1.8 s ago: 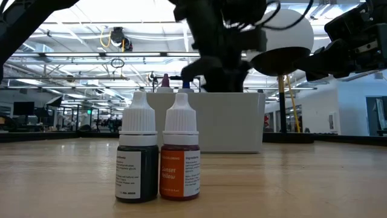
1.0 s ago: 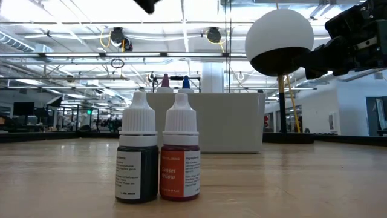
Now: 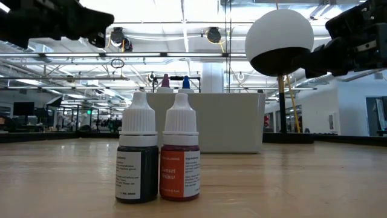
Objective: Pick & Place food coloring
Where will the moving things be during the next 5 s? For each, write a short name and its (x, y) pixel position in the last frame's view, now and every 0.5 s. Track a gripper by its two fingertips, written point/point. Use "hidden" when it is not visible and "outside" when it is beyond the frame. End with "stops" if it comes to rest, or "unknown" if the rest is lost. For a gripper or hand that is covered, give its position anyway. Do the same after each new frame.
robot's left gripper: (113, 13)/(113, 13) (112, 50)/(112, 50) (112, 55)/(112, 55) (119, 56)/(118, 55) (119, 61)/(118, 60) (118, 62)/(117, 61) (119, 57)/(119, 56) stops
robot's right gripper: (294, 68)/(294, 68) (295, 77)/(295, 77) (294, 79)/(294, 79) (273, 43)/(273, 43) (231, 45)/(231, 45) outside (165, 10)/(167, 46) (157, 79)/(163, 100) (175, 110)/(177, 120) (174, 124)/(175, 131) (172, 123)/(173, 126)

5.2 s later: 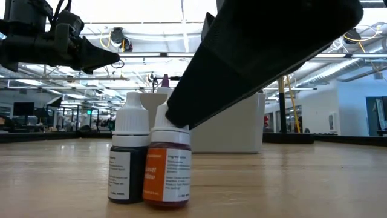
orange-label food coloring bottle: (170, 150) (205, 57) (230, 24) (236, 60) (234, 64) (229, 70) (223, 85) (217, 97) hidden hidden hidden
robot's left gripper: (120, 56)/(120, 55) (120, 56)/(120, 55) (120, 56)/(120, 55) (120, 64)/(119, 63) (120, 61)/(120, 60) stops
robot's right gripper: (172, 124)/(172, 126) (213, 8)/(212, 15) (231, 21)/(230, 24) (241, 57)/(240, 58) (235, 61)/(235, 61) (234, 62)/(234, 62) (227, 76)/(226, 77) (217, 94)/(216, 94) (219, 107)/(218, 107) (222, 119)/(222, 119) (223, 124)/(223, 124)

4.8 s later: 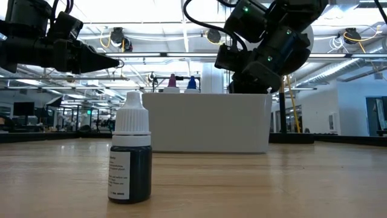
robot's left gripper: (120, 61)/(119, 61) (120, 61)/(120, 61) (120, 62)/(119, 62) (120, 61)/(120, 61) (120, 61)/(120, 61) (120, 60)/(120, 59) (119, 69)/(119, 69) (122, 50)/(121, 49) outside outside outside
robot's right gripper: (222, 123)/(222, 122) (224, 124)/(223, 124) (223, 115)/(222, 115) (250, 4)/(249, 4) (297, 8)/(297, 8) (301, 29)/(301, 29) (302, 28)/(302, 28) (302, 35)/(302, 35) (302, 35)/(302, 35) (302, 38)/(301, 38) (302, 43)/(302, 43)

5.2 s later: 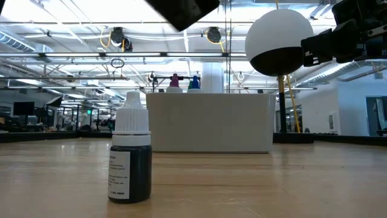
dark green food coloring bottle: (131, 148) (131, 148) (131, 148) (131, 148) (131, 148) (128, 148) (128, 120) hidden hidden (101, 0) (118, 8)
robot's left gripper: (195, 22)/(190, 16) (184, 26)/outside (198, 39)/outside (189, 110)/(126, 89) (164, 126)/(100, 116) (161, 151)/(93, 151) (144, 152)/(121, 152) outside outside outside (122, 15)/(118, 9)
robot's right gripper: (302, 42)/(302, 42) (294, 50)/(294, 50) (294, 54)/(294, 54) stops

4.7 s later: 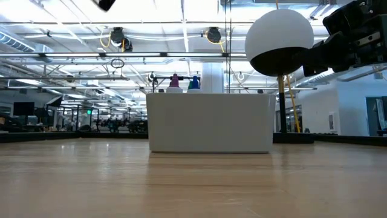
dark green food coloring bottle: (101, 0) (129, 13) (155, 29) (183, 41) (210, 47) (228, 63) (245, 80) hidden hidden hidden hidden
robot's left gripper: outside (132, 22)/(128, 17) (159, 27)/(158, 24) (190, 41)/(190, 39) (220, 46)/(220, 44) (255, 66)/(256, 65) (260, 81)/(260, 81) (262, 99)/(262, 99) (258, 112)/(259, 112) (259, 119)/(260, 119) (260, 118)/(261, 119)
robot's right gripper: (294, 57)/(294, 57) (293, 54)/(293, 54) (293, 46)/(293, 46) (293, 49)/(293, 49) stops

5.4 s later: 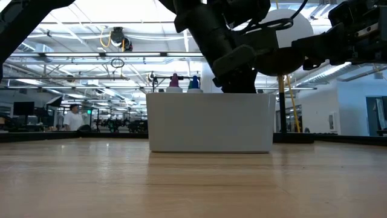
robot's left gripper: (262, 117)/(263, 118) outside outside (105, 9)/(105, 9) (98, 3)/(98, 3) (97, 39)/(97, 39) (92, 53)/(91, 53) (88, 59)/(88, 59) stops
robot's right gripper: (293, 50)/(293, 50) (293, 50)/(293, 50) (293, 50)/(293, 50) (293, 51)/(293, 51) (293, 52)/(293, 52) (293, 47)/(293, 47) (295, 52)/(295, 52) (289, 78)/(289, 78) (293, 64)/(293, 64) (305, 59)/(305, 59) (305, 61)/(305, 61)

